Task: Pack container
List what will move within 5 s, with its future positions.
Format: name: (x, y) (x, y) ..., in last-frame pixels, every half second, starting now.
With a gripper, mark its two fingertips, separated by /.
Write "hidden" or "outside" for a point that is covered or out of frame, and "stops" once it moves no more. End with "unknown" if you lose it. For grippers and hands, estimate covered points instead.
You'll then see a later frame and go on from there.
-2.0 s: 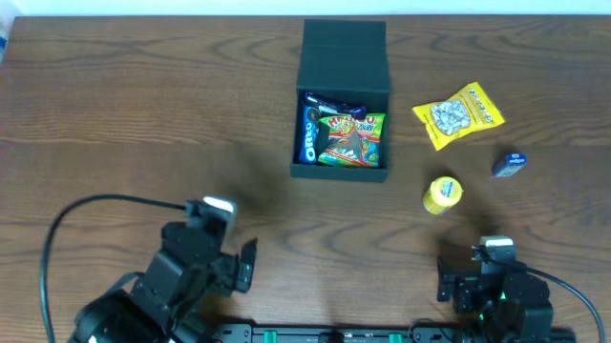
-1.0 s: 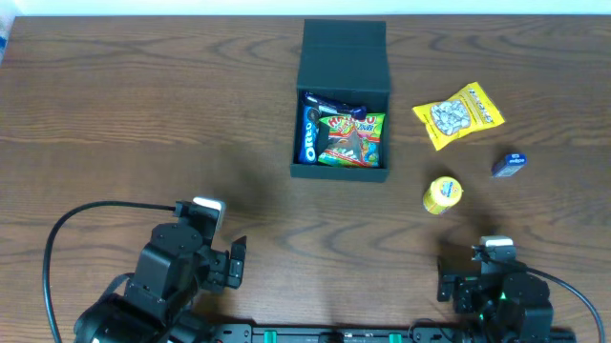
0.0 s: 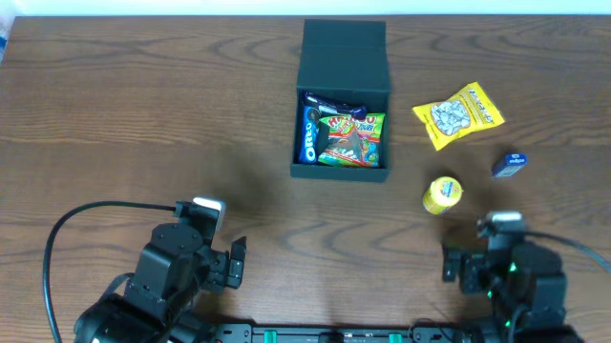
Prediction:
right gripper: (446, 245)/(514, 245) (453, 198)/(523, 202) (440, 189)/(513, 192) (432, 164)/(503, 171) (437, 133)/(501, 157) (461, 111)/(499, 164) (458, 68)/(482, 125) (453, 75)/(469, 130) (451, 83)/(464, 131) (449, 89)/(461, 130) (447, 96)/(458, 130)

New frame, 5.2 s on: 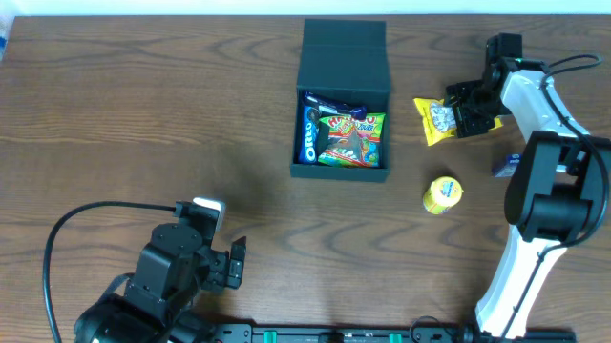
yellow candy bag: (455, 117) (454, 114) (453, 111) (453, 103) (442, 78) (377, 88) (323, 117) (323, 122) (323, 127) stops
right gripper: (447, 98)/(456, 130) (448, 99)/(455, 125) (448, 100)/(454, 120) (452, 96)/(458, 113) (442, 80)/(448, 94) (377, 90)/(379, 103) (324, 112)/(322, 126) (322, 115)/(320, 129) (321, 119)/(317, 132) (316, 117)/(323, 137) (305, 107)/(340, 145)

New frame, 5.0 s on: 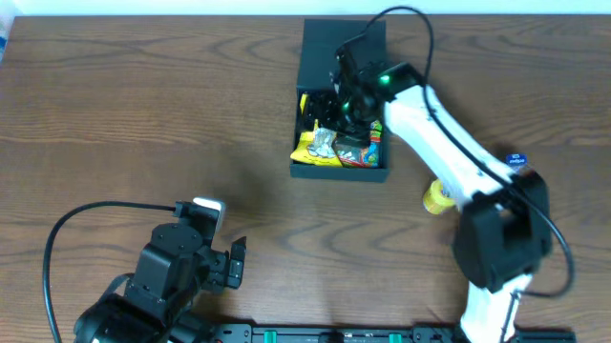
right gripper: (305, 107)/(340, 145) (336, 136)/(401, 151) (375, 182)/(441, 192) (395, 227)/(456, 240) (402, 225)/(460, 240) (407, 217)/(464, 233) (415, 211)/(464, 225) (423, 204)/(463, 217) (428, 202)/(461, 213) (430, 199)/(461, 210) (416, 199)/(446, 209)

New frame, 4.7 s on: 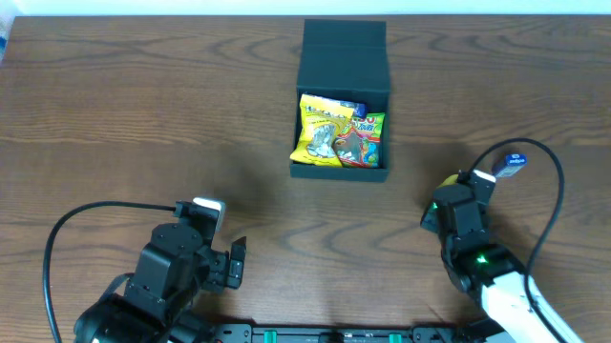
yellow gum bottle: (450, 193) (418, 197) (387, 190) (374, 171) (373, 149) (377, 140) (378, 141) (375, 142) stops
right gripper: (432, 197)/(462, 208) (405, 200)/(435, 210) (378, 189)/(409, 198) (366, 169)/(396, 175) (364, 149)/(394, 152) (368, 142)/(396, 144) (368, 144)/(396, 147) (365, 144)/(392, 148) (364, 146)/(391, 149) stops

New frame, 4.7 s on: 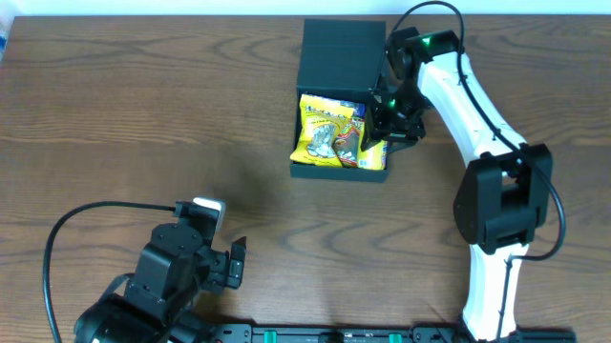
right gripper: (363, 148)/(390, 151) (362, 148)/(390, 151) (360, 149)/(390, 152) (374, 150)/(412, 153) (397, 151)/(451, 155) (420, 152)/(489, 156) (437, 168)/(503, 181) (451, 188)/(512, 212) (460, 190)/(516, 220) (463, 182)/(517, 212) (467, 173)/(518, 204)

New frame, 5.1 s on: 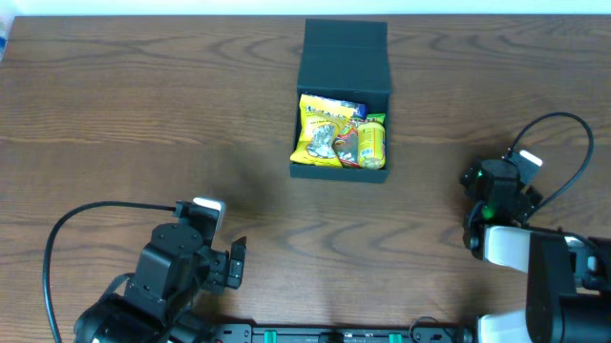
right gripper: (468, 171)/(518, 202) (473, 168)/(517, 194) (479, 165)/(516, 186) (482, 165)/(513, 183) (483, 166)/(511, 181) (478, 159)/(526, 187) (481, 159)/(522, 181) (485, 159)/(518, 175) (488, 161)/(513, 173) (484, 161)/(505, 170) (452, 157)/(473, 160)

